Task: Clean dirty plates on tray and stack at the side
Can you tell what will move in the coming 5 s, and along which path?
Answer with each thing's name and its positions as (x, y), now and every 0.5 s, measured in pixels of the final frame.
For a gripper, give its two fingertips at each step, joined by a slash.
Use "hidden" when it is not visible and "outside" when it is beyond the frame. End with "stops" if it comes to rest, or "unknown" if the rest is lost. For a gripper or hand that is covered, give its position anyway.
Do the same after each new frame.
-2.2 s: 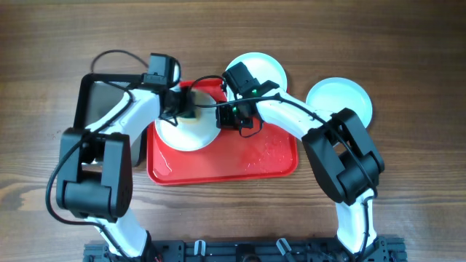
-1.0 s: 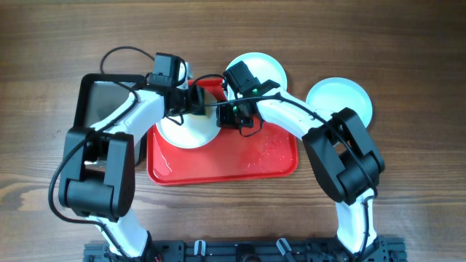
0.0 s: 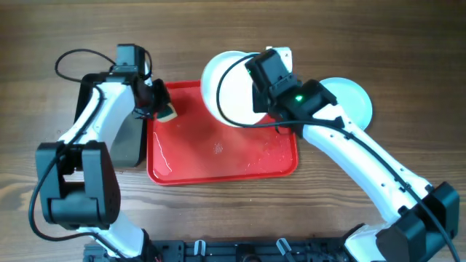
white plate: (235, 89) (225, 93) (216, 98) (245, 92) (333, 71) (352, 93) (340, 105) stops
light blue plate: (255, 83) (255, 83) (255, 83) (255, 83) (255, 83) (255, 83) (255, 83) (257, 89) (255, 109) (253, 120) (250, 120)
robot's right gripper: (272, 89)/(272, 89) (265, 91)/(266, 90) (262, 84)/(262, 84) (242, 107)/(242, 107) (370, 87)/(370, 87) (382, 109)/(383, 110) (312, 82)/(324, 88) (273, 102)/(278, 104) (240, 143)/(246, 143) (268, 110)/(278, 111) (276, 125)/(287, 127)

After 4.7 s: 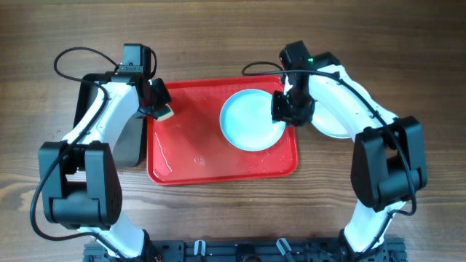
light blue plate: (253, 120) (249, 119) (224, 116) (204, 113) (204, 114) (203, 111) (201, 112) (199, 116) (199, 121) stops
green and yellow sponge: (163, 112) (173, 108) (177, 108) (184, 111) (198, 119) (192, 112) (189, 112) (188, 116) (203, 128) (200, 125) (194, 118)
robot's left gripper: (159, 103)/(159, 103) (170, 98)/(170, 98) (176, 97)/(176, 97) (182, 102)/(182, 102) (216, 122)/(216, 122) (180, 110)/(180, 110) (203, 99)/(203, 99) (203, 107)/(203, 107) (197, 124)/(197, 124) (210, 106)/(210, 106) (188, 124)/(188, 124)
robot's right gripper: (274, 122)/(286, 124) (278, 128)/(280, 128) (242, 115)/(242, 115) (234, 115)/(234, 115) (234, 115)/(234, 115) (232, 116)/(233, 116) (232, 116)/(233, 116) (232, 116)/(232, 116) (229, 118)/(230, 118) (231, 117)/(231, 117) (228, 120)/(228, 120)

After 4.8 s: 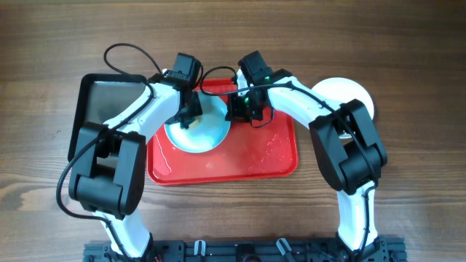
light blue plate: (197, 122) (199, 118) (200, 115) (201, 115) (200, 121) (199, 127) (202, 117) (221, 112) (251, 82) (255, 70) (261, 71)
green and yellow sponge: (192, 120) (196, 115) (201, 111) (207, 111) (205, 119) (196, 131) (200, 114) (171, 112) (178, 107) stops
robot's left gripper: (184, 114)/(184, 114) (219, 124)/(219, 124) (181, 112)/(181, 112) (222, 125)/(222, 125) (178, 112)/(178, 112) (211, 132)/(211, 132) (188, 102)/(188, 102) (170, 101)/(170, 101) (174, 97)/(174, 97) (178, 96)/(178, 96) (178, 96)/(178, 96)
robot's right gripper: (228, 118)/(229, 118) (228, 119)/(229, 119) (229, 117)/(229, 118) (229, 119)/(229, 119) (227, 118)/(228, 118) (228, 120)/(228, 120) (230, 117)/(230, 117) (252, 114)/(252, 114) (287, 80)/(288, 80) (281, 74)/(281, 74) (288, 65)/(288, 65)

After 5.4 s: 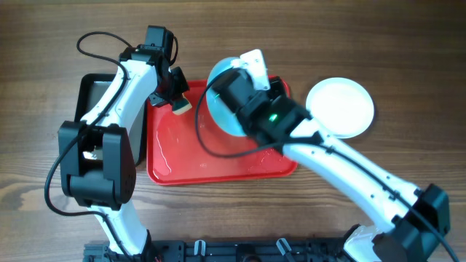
light blue plate: (237, 97) (309, 89) (334, 100) (340, 107) stops
green and yellow sponge: (181, 106) (181, 106) (181, 105) (147, 104) (119, 110) (111, 120) (107, 124) stops
robot's left gripper: (177, 96)/(177, 96) (177, 96)/(177, 96) (177, 96)/(177, 96) (149, 84)/(149, 84) (108, 116)/(108, 116) (92, 116)/(127, 118) (97, 58)/(140, 57) stops
robot's right gripper: (267, 85)/(267, 85) (336, 89)/(337, 89) (371, 116)/(374, 118) (333, 89)/(357, 102) (294, 93)/(322, 98) (296, 98)/(326, 103) (327, 45)/(368, 51) (377, 82)/(432, 88) (375, 59)/(434, 58) (338, 111)/(384, 107) (324, 133)/(365, 128)

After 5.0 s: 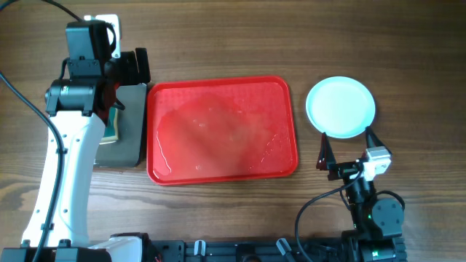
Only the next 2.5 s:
robot's left gripper: (98, 59)/(141, 58) (98, 59)/(141, 58) (94, 64)/(139, 62) (97, 117)/(142, 116) (112, 136)/(153, 136) (117, 138)/(157, 139)

